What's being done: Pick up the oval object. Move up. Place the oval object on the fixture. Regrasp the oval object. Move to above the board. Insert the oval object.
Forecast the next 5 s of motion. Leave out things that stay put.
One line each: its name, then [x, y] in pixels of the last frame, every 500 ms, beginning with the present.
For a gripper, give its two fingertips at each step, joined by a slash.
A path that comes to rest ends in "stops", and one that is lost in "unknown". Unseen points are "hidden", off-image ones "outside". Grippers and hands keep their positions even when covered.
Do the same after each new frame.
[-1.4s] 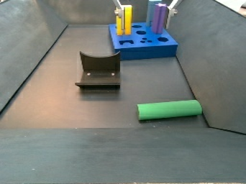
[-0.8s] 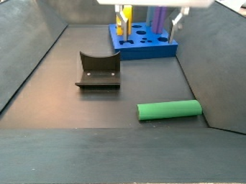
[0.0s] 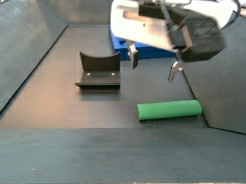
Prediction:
green oval peg: [170, 110] [170, 110] [170, 110] [170, 110] [170, 110] [170, 109] [170, 108] [170, 107] [170, 107] [170, 106] [173, 96]
gripper: [136, 68]/[168, 78] [138, 76]/[169, 89] [134, 77]/[164, 94] [138, 90]/[164, 112] [135, 97]/[154, 120] [140, 97]/[149, 122] [141, 99]/[146, 124] [142, 104]/[144, 115] [142, 103]/[144, 114] [142, 103]/[144, 114] [143, 92]/[146, 103]

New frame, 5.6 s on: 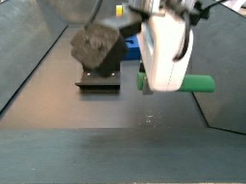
green oval peg: [176, 83] [183, 65] [176, 42] [145, 15] [122, 0] hidden [98, 12] [98, 18] [100, 29] hidden hidden
gripper: [143, 79]/[146, 90] [146, 63]/[150, 74] [143, 41]/[148, 51] [115, 14]/[122, 20] outside outside [89, 17]/[104, 19] [90, 24]/[106, 23] [92, 37]/[107, 37] [93, 58]/[106, 58] [93, 75]/[105, 75]

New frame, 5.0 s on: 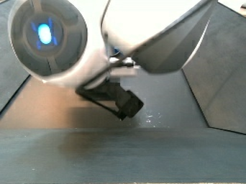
gripper: [93, 75]/[105, 75] [83, 68]/[111, 68] [79, 50]/[110, 50] [88, 47]/[119, 46] [105, 47]/[136, 47] [121, 46]/[151, 48] [126, 39]/[151, 44] [128, 40]/[148, 45] [130, 42]/[145, 44] [132, 45]/[140, 39] [137, 47]/[138, 36]

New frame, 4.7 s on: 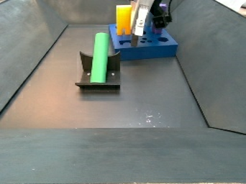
green oval peg: [100, 58] [100, 58] [100, 58] [100, 58] [100, 58] [100, 58] [99, 52] [97, 43] [96, 25] [96, 9] [95, 2]
gripper: [134, 46]/[139, 37] [138, 47]/[138, 36] [139, 48]/[139, 36] [134, 47]/[136, 35] [121, 47]/[121, 35] [110, 47]/[108, 35] [102, 46]/[99, 39] [101, 32]/[98, 25] [102, 9]/outside outside outside

